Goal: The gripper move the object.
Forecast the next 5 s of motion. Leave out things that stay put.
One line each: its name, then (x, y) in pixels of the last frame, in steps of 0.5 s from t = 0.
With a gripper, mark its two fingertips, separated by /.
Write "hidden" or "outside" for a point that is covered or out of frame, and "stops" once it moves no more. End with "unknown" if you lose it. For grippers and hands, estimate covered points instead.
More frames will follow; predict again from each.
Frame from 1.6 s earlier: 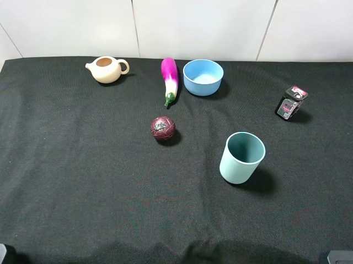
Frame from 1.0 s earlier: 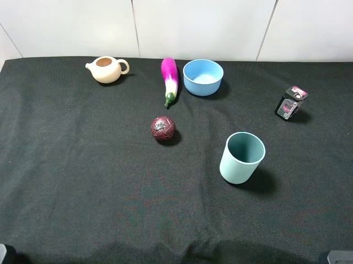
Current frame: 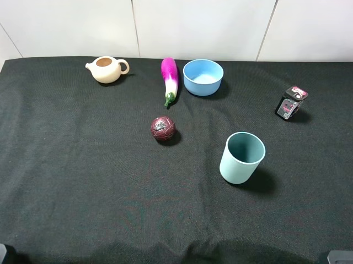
black robot gripper: outside outside (28, 130)/(33, 122) (51, 126)/(56, 118) (90, 119)/(96, 112) (129, 112)/(135, 106) (169, 116)/(175, 111) (204, 122)/(210, 117) (228, 128)/(229, 121) (237, 137)/(229, 124) (240, 149)/(224, 130)

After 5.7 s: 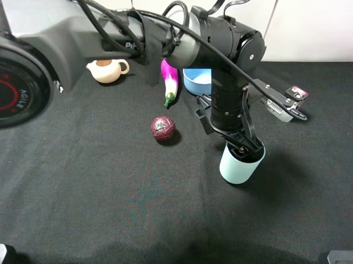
light teal cup: (242, 158) (241, 157) (239, 156) (238, 155) (240, 146) (243, 137) (244, 113) (239, 92) (202, 81) (157, 71) (133, 65)
black robot gripper: (238, 160)/(223, 142) (236, 158)/(224, 145) (233, 156)/(226, 148) (231, 154)/(227, 151) (233, 145)/(229, 142) (235, 136)/(231, 132) (235, 112)/(231, 108) (231, 90)/(227, 87) (194, 79)/(190, 76) (149, 71)/(145, 68) (125, 65)/(122, 63)

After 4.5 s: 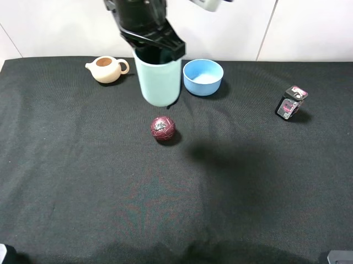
light teal cup: (158, 71) (134, 65) (115, 68) (104, 71) (98, 75) (92, 78) (94, 79) (104, 78) (113, 79) stops
black robot gripper: (150, 71)/(146, 68) (126, 65)/(122, 63) (108, 68)/(104, 67) (97, 72)/(94, 71) (91, 77)/(88, 76) (86, 81)/(82, 80) (88, 82)/(84, 82) (98, 82)/(94, 82) (108, 83)/(103, 85) (112, 82)/(99, 84) (116, 81)/(96, 84)

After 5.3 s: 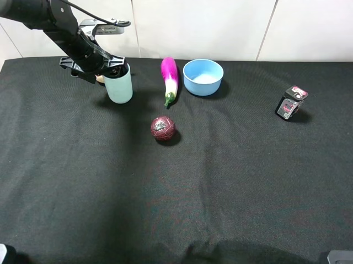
black robot gripper: (119, 80)/(94, 83) (119, 71)/(88, 70) (110, 66)/(78, 66) (94, 69)/(59, 66) (66, 66)/(26, 58) (33, 78)/(5, 69) outside outside outside outside outside

